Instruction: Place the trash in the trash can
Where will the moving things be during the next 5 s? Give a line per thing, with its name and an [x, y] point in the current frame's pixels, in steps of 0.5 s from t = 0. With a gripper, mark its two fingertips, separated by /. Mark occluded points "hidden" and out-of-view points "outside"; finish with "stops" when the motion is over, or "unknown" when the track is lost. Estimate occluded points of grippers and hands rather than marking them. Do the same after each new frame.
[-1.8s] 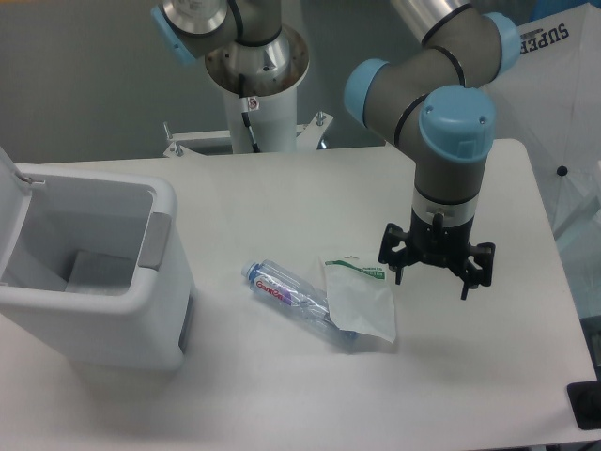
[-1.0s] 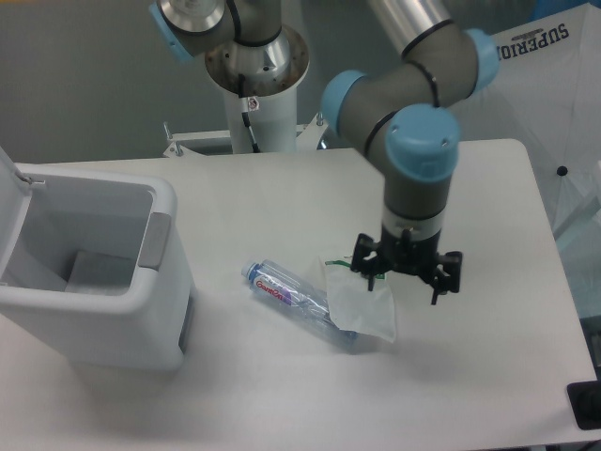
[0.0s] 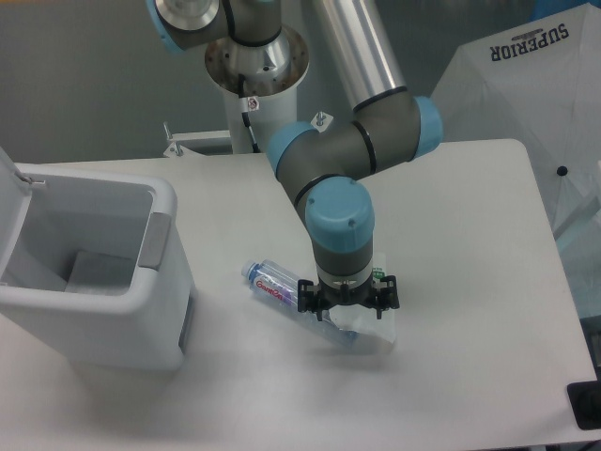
white packet with green stripe: [361, 297] [361, 297] [364, 297] [363, 303] [359, 309] [316, 296] [225, 257] [133, 218] [74, 216] [89, 236] [100, 254]
gripper: [382, 308]/[329, 311] [376, 310]/[325, 317] [354, 315]/[341, 317] [347, 317]/[347, 317] [359, 302]/[359, 302] [333, 277]/[333, 277] [258, 210]/[258, 210] [138, 155]/[138, 155] [71, 169]/[71, 169] [111, 203]/[38, 171] [159, 207]/[75, 180]

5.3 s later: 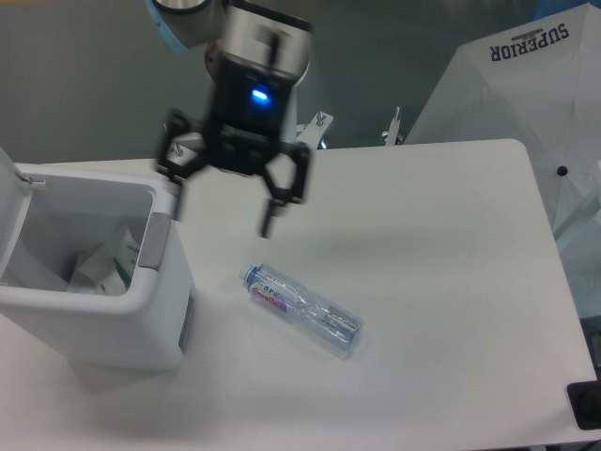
clear plastic water bottle: [303, 308] [303, 308] [303, 308] [303, 308] [303, 308] [303, 308] [302, 308] [298, 309] [288, 321] [296, 345] [318, 370]
gripper: [272, 233]/[194, 220] [367, 271]/[305, 272] [400, 297]/[349, 313] [387, 306]/[341, 329] [373, 309]/[331, 336] [367, 309]/[329, 339] [364, 310]/[328, 342] [348, 320]/[322, 345] [334, 335]/[309, 356] [339, 358]/[314, 378] [380, 380]/[347, 401]

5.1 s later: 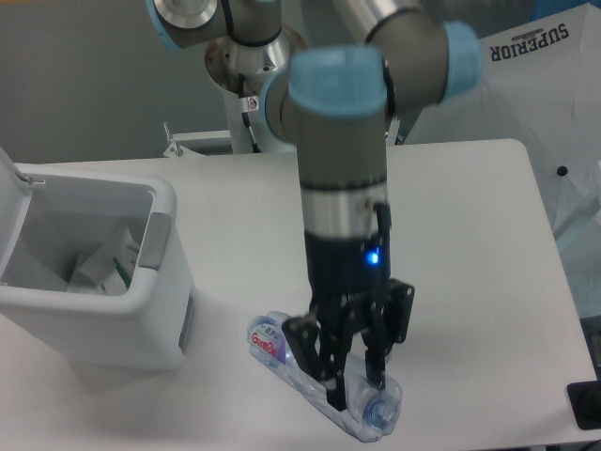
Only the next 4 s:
clear plastic water bottle: [323, 376] [256, 340] [138, 302] [41, 272] [39, 263] [61, 272] [70, 291] [58, 295] [58, 295]
gripper: [386, 378]/[351, 398] [330, 339]/[278, 345] [169, 302]/[108, 293] [78, 296]/[20, 282] [63, 280]/[12, 263] [84, 274]/[21, 249] [155, 273]/[75, 248] [352, 280]/[272, 272] [462, 299]/[391, 291]

